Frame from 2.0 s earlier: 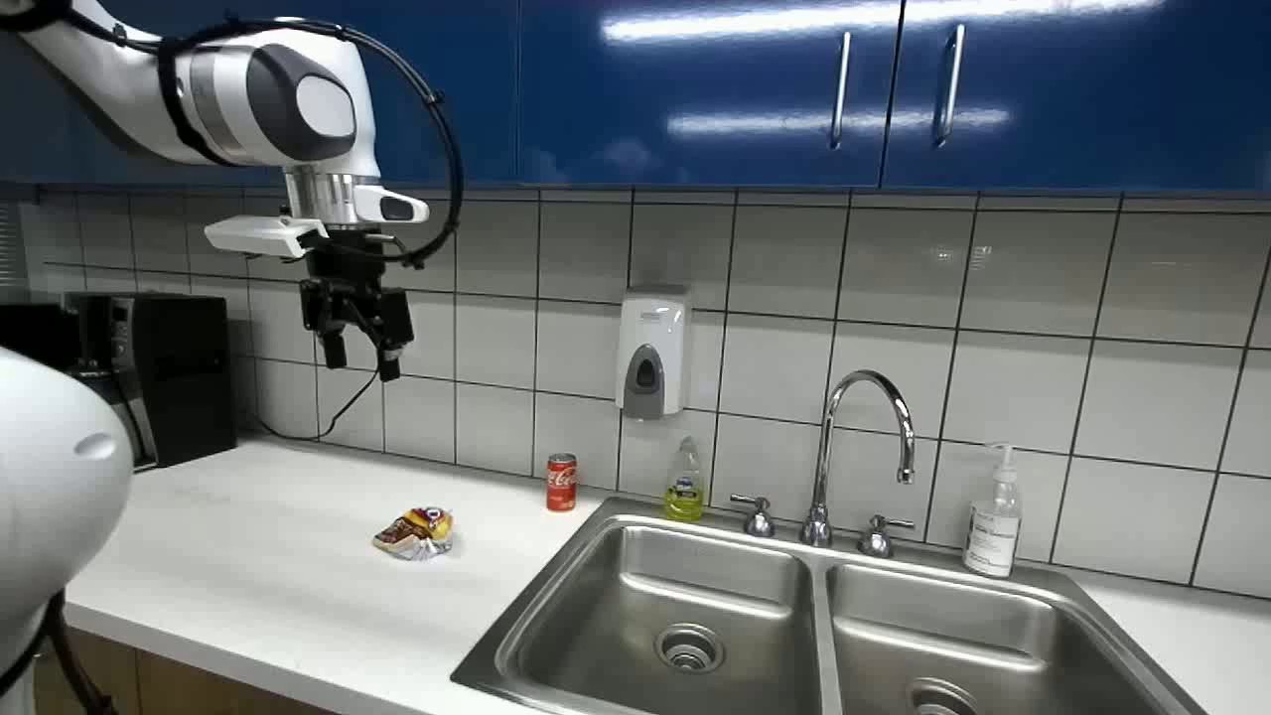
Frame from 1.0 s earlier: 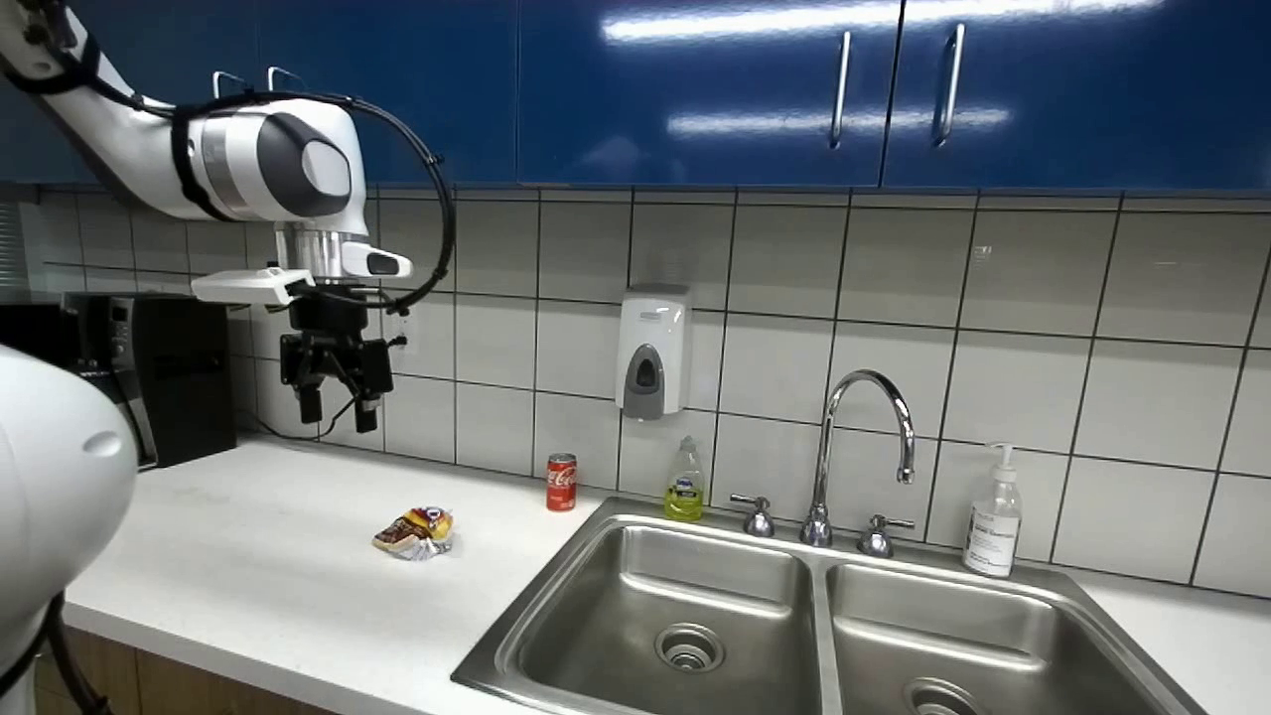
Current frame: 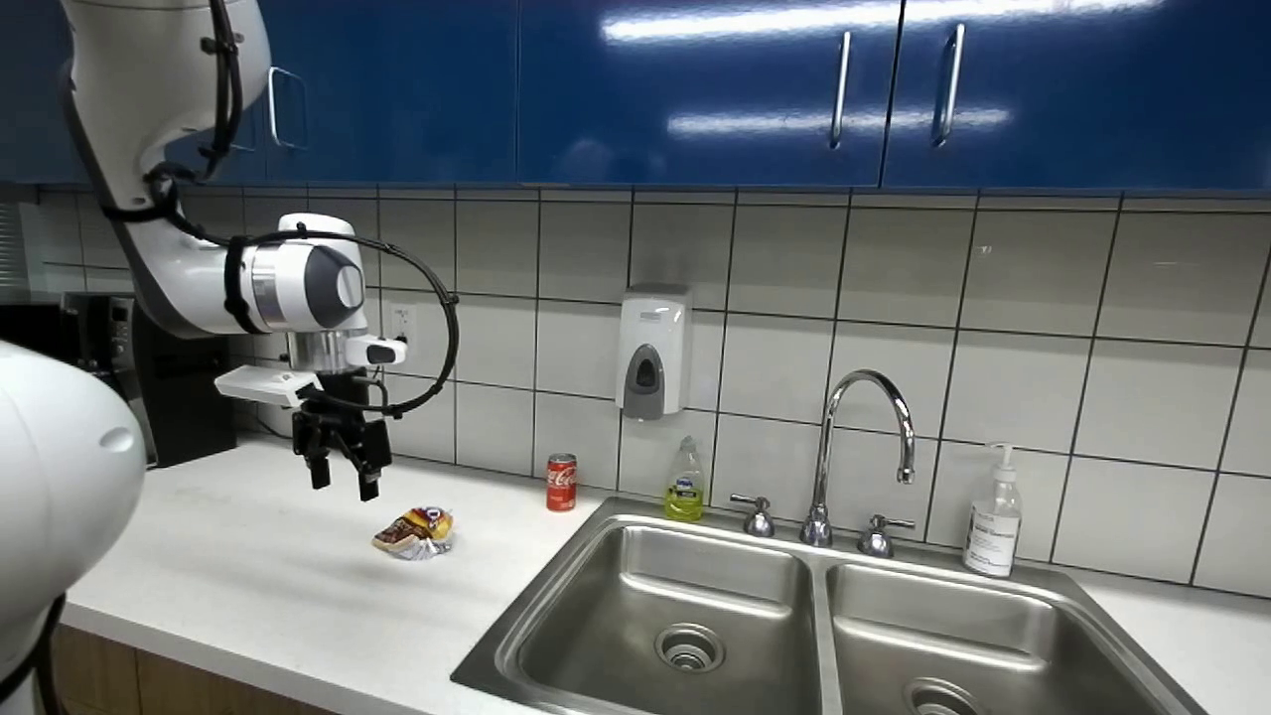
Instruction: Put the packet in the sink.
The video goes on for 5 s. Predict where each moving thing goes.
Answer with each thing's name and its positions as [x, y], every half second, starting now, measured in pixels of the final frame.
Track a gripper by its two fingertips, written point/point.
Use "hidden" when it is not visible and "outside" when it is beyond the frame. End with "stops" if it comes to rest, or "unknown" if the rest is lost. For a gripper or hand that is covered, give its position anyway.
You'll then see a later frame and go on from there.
brown and yellow snack packet: [415, 532] [415, 532] [415, 532] [415, 532] [415, 532] [415, 532] [415, 532] [416, 533] [417, 536] [419, 527] [429, 508]
gripper: [370, 497]/[322, 487] [373, 494]/[331, 485] [404, 502]/[369, 492] [428, 508]/[397, 497] [430, 516]/[407, 502] [428, 518]/[410, 503] [428, 523]/[413, 507] [429, 529]/[421, 519] [422, 526]/[422, 526] [421, 522]/[421, 522] [426, 493]/[426, 492]

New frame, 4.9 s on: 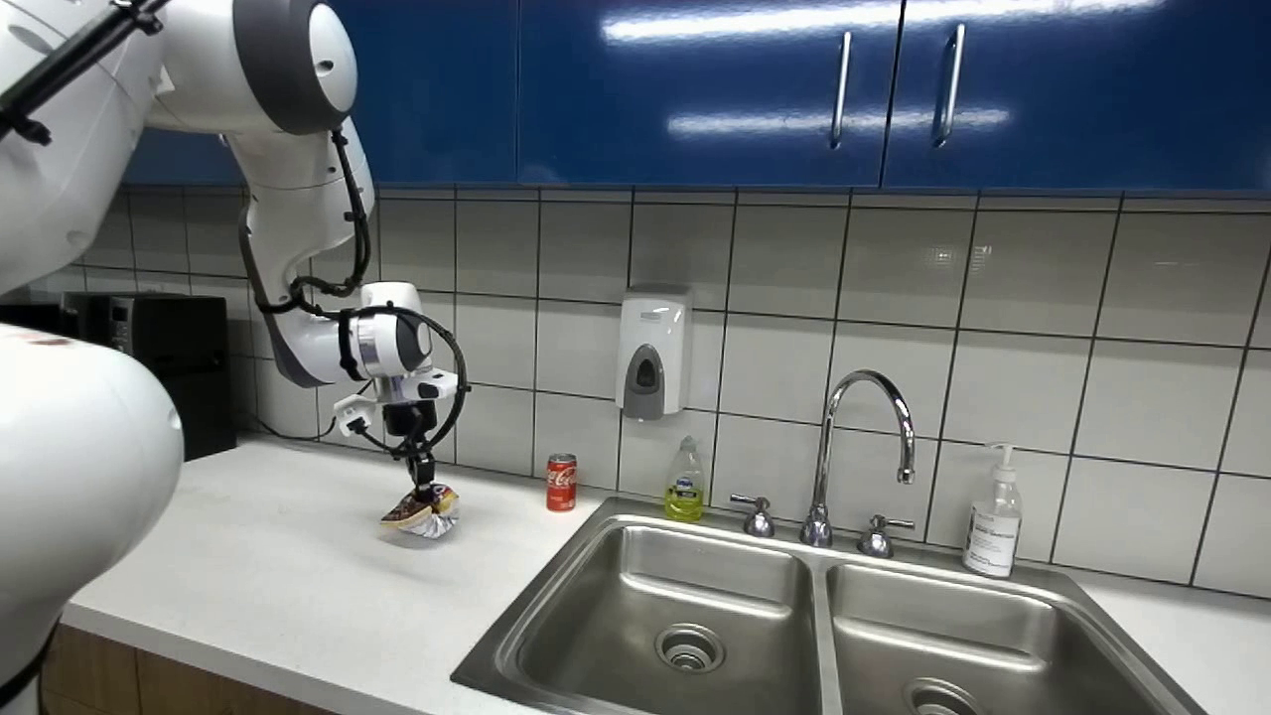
brown and yellow snack packet: [423, 510] [444, 500] [465, 491] [504, 497] [551, 516] [600, 533] [635, 543] [654, 583] [660, 625] [659, 661] [654, 687]
gripper: [425, 502]/[425, 502] [431, 480]/[430, 480] [464, 482]/[464, 482] [506, 487]/[506, 487] [552, 505]/[552, 505] [603, 522]/[602, 522] [638, 530]/[638, 530] [658, 567]/[658, 567] [661, 613]/[660, 613] [657, 649]/[657, 648] [654, 670]/[654, 669]

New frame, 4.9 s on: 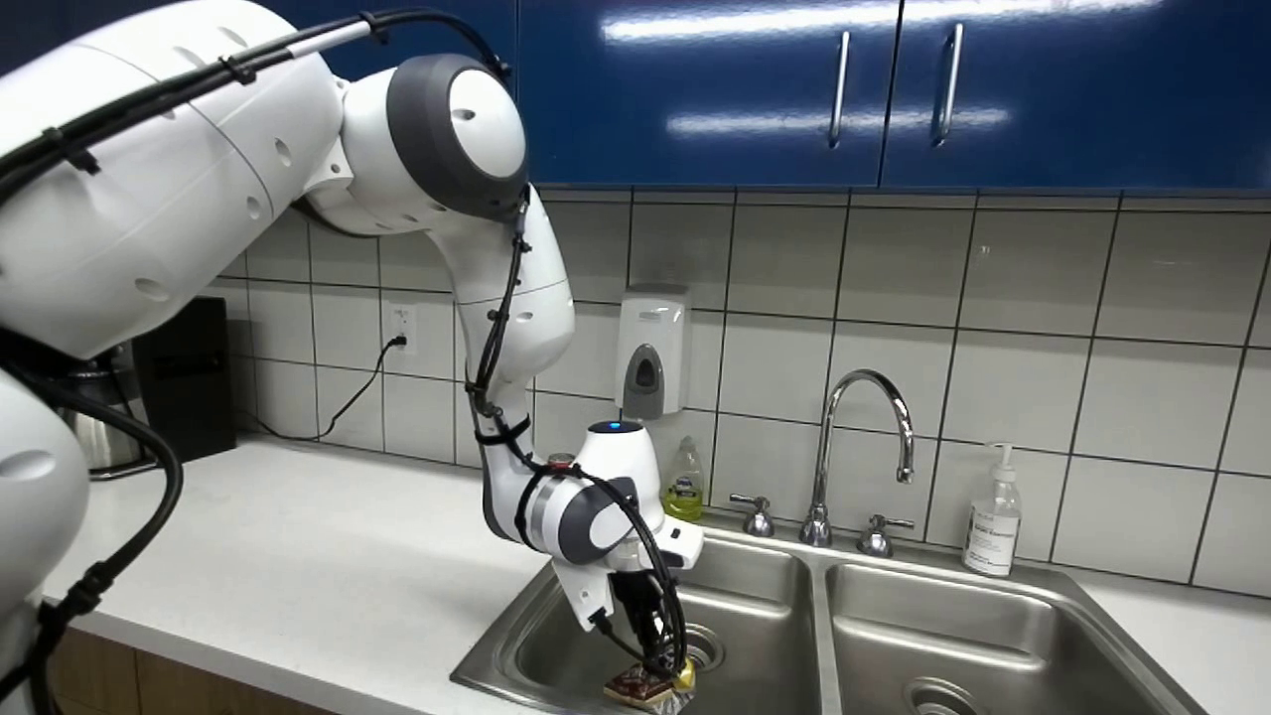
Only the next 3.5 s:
gripper: [654, 669]/[654, 669] [661, 677]/[650, 663] [670, 652]/[642, 618] [665, 619]/[631, 587] [635, 598]/[589, 576] [580, 589]/[528, 571] [538, 580]/[481, 564] [525, 576]/[467, 560]

